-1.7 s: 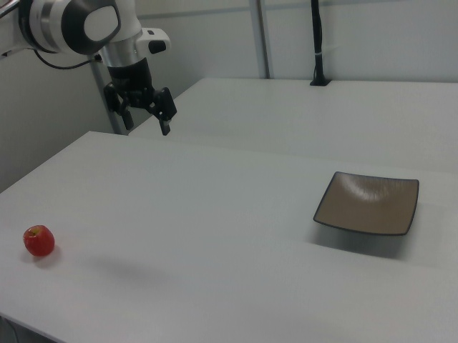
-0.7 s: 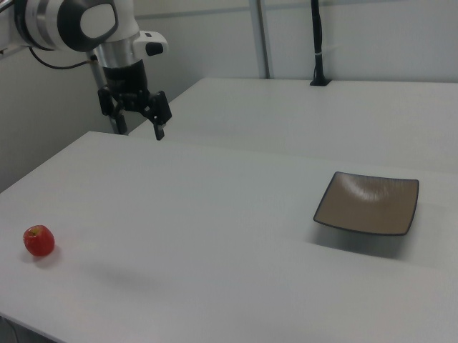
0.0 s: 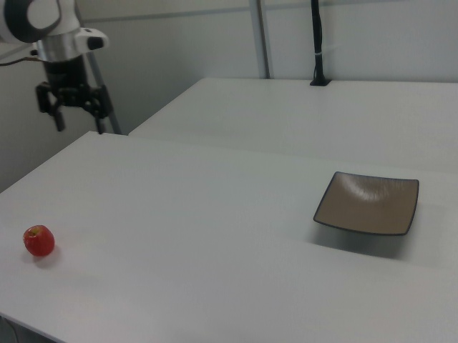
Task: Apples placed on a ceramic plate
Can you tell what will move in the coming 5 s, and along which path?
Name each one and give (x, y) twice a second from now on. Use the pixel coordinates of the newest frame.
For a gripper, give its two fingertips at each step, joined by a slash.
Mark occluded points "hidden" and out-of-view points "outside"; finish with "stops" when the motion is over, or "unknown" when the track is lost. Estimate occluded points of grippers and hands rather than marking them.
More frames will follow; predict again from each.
red apple: (39, 241) (39, 241) (39, 241) (39, 241) (39, 241) (39, 241) (39, 241) (39, 241) (39, 241) (52, 216) (66, 190)
gripper: (104, 133)/(67, 131) (38, 139)/outside (7, 168)/outside (10, 195)/outside (31, 213)/outside (40, 226)/(7, 231) (43, 235)/(10, 242) (51, 232)/(19, 242) (54, 239)/(23, 248) (51, 242)/(27, 250) (70, 216)/(47, 222)

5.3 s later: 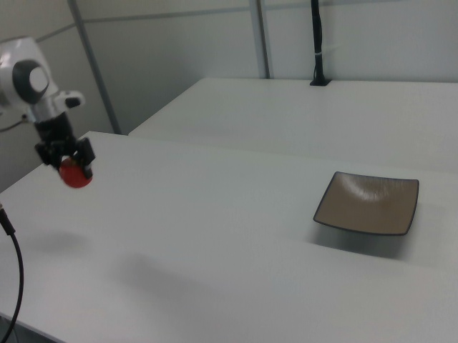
red apple: (75, 171) (140, 159) (205, 146) (264, 140) (298, 160) (333, 181) (355, 195) (358, 200) (360, 204) (362, 207) (363, 208)
gripper: (90, 177)/(67, 178) (146, 147)/(122, 146) (212, 144)/(186, 144) (290, 145)/(264, 145) (343, 175)/(317, 173) (369, 196)/(343, 193) (373, 199)/(343, 196) (374, 196)/(341, 193) (372, 163)/(338, 162) (315, 135)/(279, 133) (195, 127)/(162, 119)

